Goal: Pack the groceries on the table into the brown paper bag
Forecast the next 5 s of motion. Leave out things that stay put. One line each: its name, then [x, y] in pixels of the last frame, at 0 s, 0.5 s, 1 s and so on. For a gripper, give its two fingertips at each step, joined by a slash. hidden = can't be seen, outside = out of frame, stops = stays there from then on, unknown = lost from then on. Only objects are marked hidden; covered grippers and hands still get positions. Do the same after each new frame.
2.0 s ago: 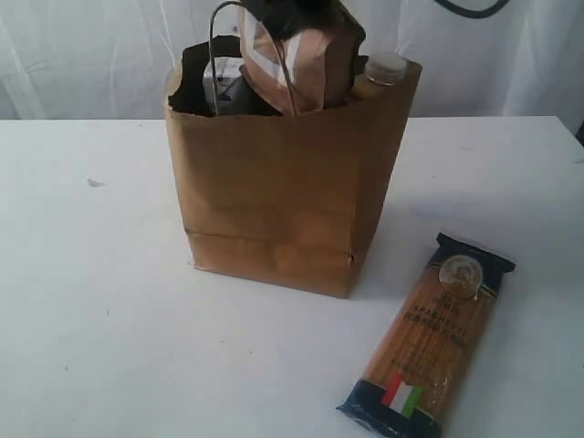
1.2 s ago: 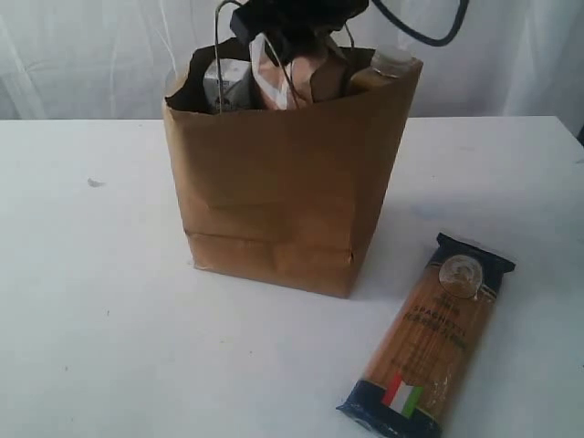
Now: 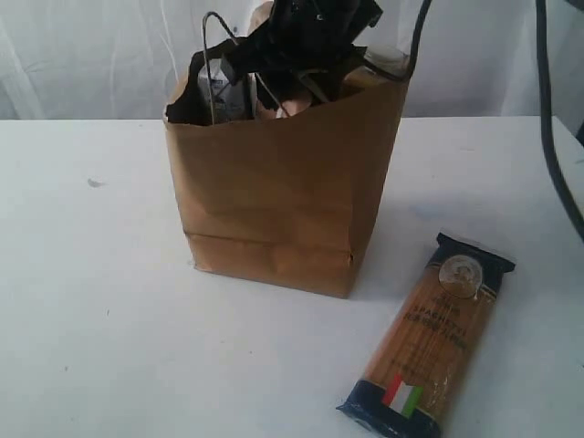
brown pouch with orange label: [292, 100] [307, 96] [328, 109] [332, 111] stops
spaghetti packet: [433, 339] [433, 339] [433, 339] [433, 339] [433, 339] [433, 339] [433, 339] [433, 339] [432, 339] [465, 295] [490, 210]
robot's right gripper: [258, 104]/[298, 87] [256, 33]/[314, 13] outside outside outside [505, 225]/outside [441, 257]/[524, 287] [428, 269]/[502, 294] [436, 281]/[480, 294] [456, 194]/[493, 200] [494, 115]/[534, 118]

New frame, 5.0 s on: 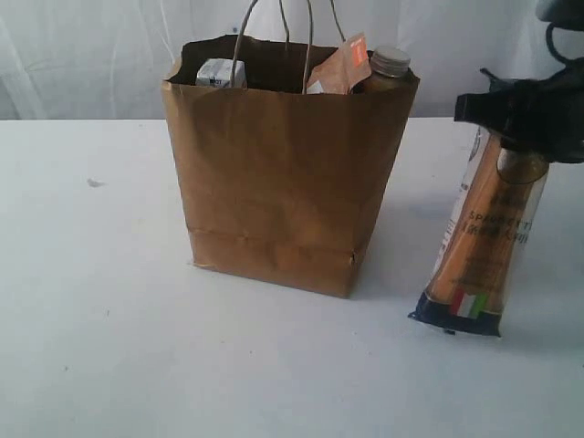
spaghetti packet: [490, 210] [503, 194] [516, 161] [516, 108] [512, 29] [401, 12] [345, 15] [276, 25] [276, 78] [287, 127] [287, 153]
brown paper bag: [287, 164] [287, 164] [287, 164] [287, 164] [287, 164] [287, 164] [287, 164] [288, 166] [292, 169] [295, 172] [297, 174]
robot's right gripper: [494, 115]/[534, 118] [504, 98]/[546, 98] [542, 77]/outside outside outside outside outside outside outside [245, 19]/[281, 17] [248, 42]/[283, 36]

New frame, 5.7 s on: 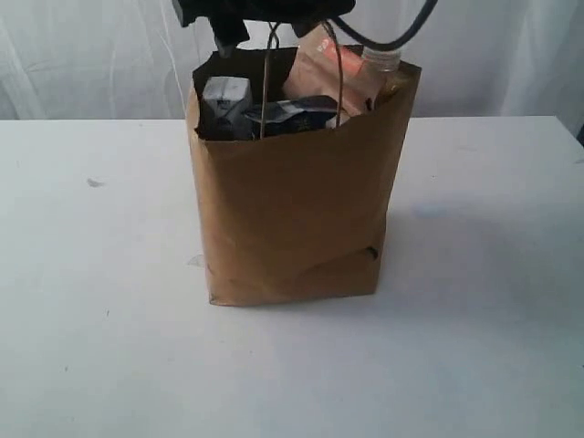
robot's right gripper: [223, 46]/[292, 27] outside outside outside outside outside [440, 100]/[440, 100] [496, 228]/[497, 228] outside outside outside

